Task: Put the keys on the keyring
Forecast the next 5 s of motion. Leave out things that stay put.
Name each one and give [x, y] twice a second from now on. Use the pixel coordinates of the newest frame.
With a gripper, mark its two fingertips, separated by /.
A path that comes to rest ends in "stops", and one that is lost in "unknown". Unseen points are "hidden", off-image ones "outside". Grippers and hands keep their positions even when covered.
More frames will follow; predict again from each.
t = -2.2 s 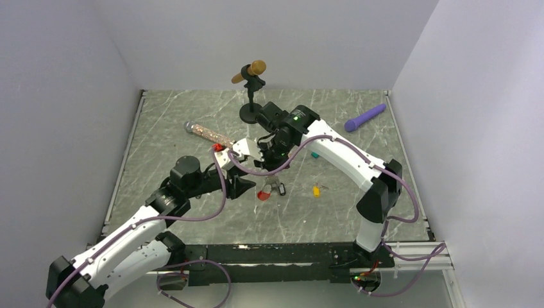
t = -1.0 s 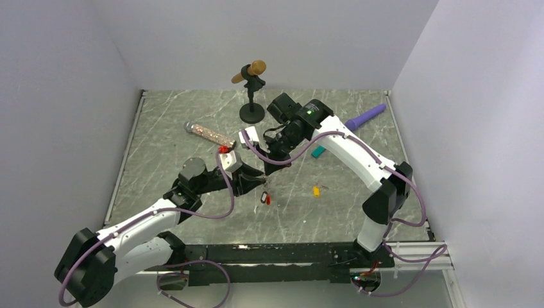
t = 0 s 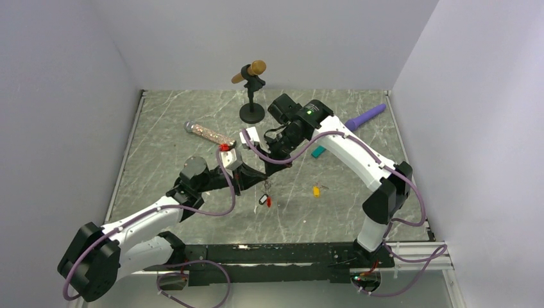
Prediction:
metal keyring with red handle: [268, 191] [263, 196] [260, 203] [261, 205] [259, 198] [251, 190] [245, 190] stops
key with black tag: [264, 199] [265, 199] [264, 205] [265, 209] [261, 208] [252, 194] [248, 189] [247, 192] [247, 199] stops
robot's left gripper: [267, 177]/[267, 177] [260, 179]/[260, 179] [260, 191]/[260, 191] [259, 192]/[259, 192] [258, 178]/[258, 178] [247, 174]/[247, 174] [240, 177]/[240, 177] stops
robot's right gripper: [266, 175]/[266, 175] [278, 176]/[271, 154] [291, 198]/[276, 173] [290, 200]/[274, 175] [287, 185]/[280, 161] [297, 169]/[301, 148] [318, 178]/[322, 164] [317, 177]/[321, 172] [315, 182]/[318, 178] [314, 184]/[317, 180] [314, 184]/[316, 182]

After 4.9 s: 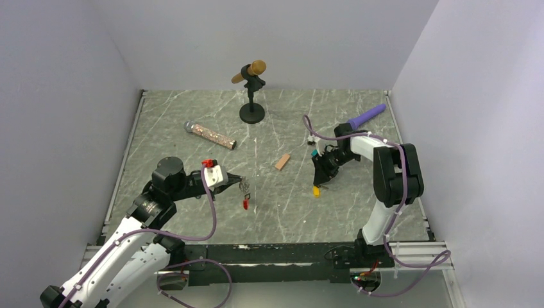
metal keyring with red handle: [245, 192] [245, 192] [245, 192] [246, 191] [251, 184] [253, 183] [254, 191] stops
key with yellow tag: [318, 190] [318, 190] [317, 188] [312, 177] [290, 165] [267, 173] [262, 174] [261, 176] [261, 179] [263, 179] [257, 179]
key with black tag: [247, 197] [246, 201] [247, 195] [248, 197] [252, 189] [255, 188] [259, 199] [257, 197] [255, 196] [250, 199] [251, 202]
robot's left gripper: [241, 178]/[241, 178] [241, 178]/[241, 178] [241, 178]/[241, 178] [242, 177]/[242, 177] [250, 167]/[250, 167] [252, 165]/[252, 165] [248, 170]/[248, 170] [247, 168]/[247, 168] [246, 174]/[246, 174] stops
robot's right gripper: [314, 184]/[316, 182] [314, 184]/[315, 183] [315, 184]/[315, 184] [314, 168]/[314, 168] [283, 156]/[283, 156] [267, 164]/[267, 164] [261, 172]/[261, 172] [256, 168]/[256, 168] [259, 172]/[259, 172] [264, 176]/[264, 176] [257, 174]/[257, 174]

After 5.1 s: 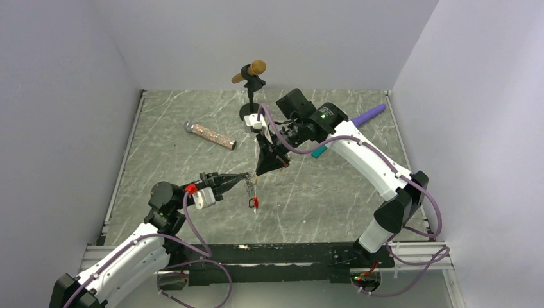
robot's left gripper: [248, 174]/[248, 174] [248, 174]/[248, 174] [248, 173]/[248, 173] [248, 173]/[248, 173] [248, 174]/[248, 174] [249, 176]/[249, 176] [249, 171]/[249, 171] [248, 172]/[248, 172] [239, 166]/[246, 179] [240, 175]/[245, 181] [249, 175]/[250, 178]

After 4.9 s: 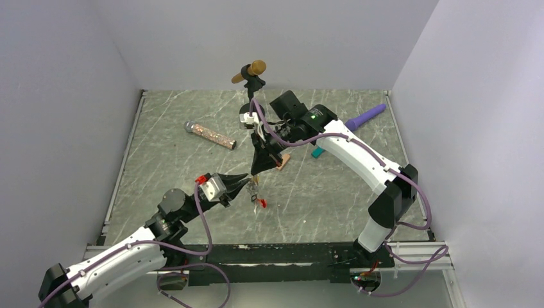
key with black tag: [254, 198] [252, 201] [251, 200] [251, 201] [254, 200] [251, 202] [250, 204] [250, 202] [251, 204] [254, 205] [244, 207]

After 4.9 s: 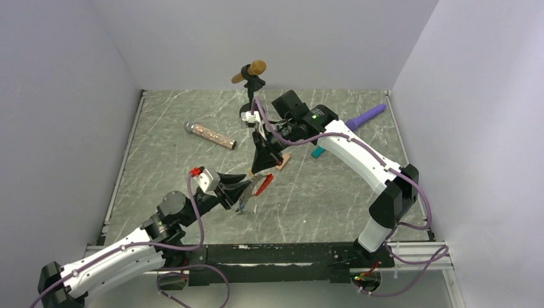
key with black tag: [240, 209] [254, 200] [250, 203] [249, 201] [253, 201] stops

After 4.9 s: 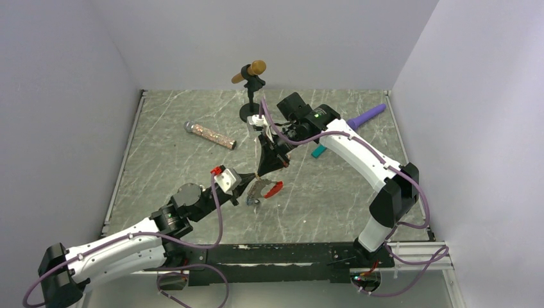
metal keyring with red handle: [264, 189] [264, 188] [264, 187] [264, 187] [264, 187] [265, 186] [267, 188] [269, 191] stops
key with yellow tag: [258, 177] [258, 177] [258, 177] [258, 177] [258, 176] [258, 176] [260, 177] [263, 180] [266, 183] stops
key with black tag: [255, 202] [254, 205] [255, 206] [256, 206] [255, 204] [255, 202] [256, 203] [257, 207] [267, 216] [263, 215] [262, 214]
robot's left gripper: [255, 174]/[255, 174] [248, 173]/[251, 177] [255, 177]/[258, 181] [255, 174]/[259, 179] [257, 176]/[259, 177] [258, 176]/[258, 176] [252, 170]/[252, 170] [256, 175]/[256, 175] [257, 180]/[259, 186] [264, 182]/[265, 188] [259, 181]/[260, 186]
robot's right gripper: [258, 174]/[258, 174] [258, 174]/[258, 174] [258, 174]/[258, 174] [258, 174]/[258, 174] [258, 174]/[258, 174] [258, 174]/[258, 174] [260, 176]/[260, 176] [264, 179]/[264, 179] stops

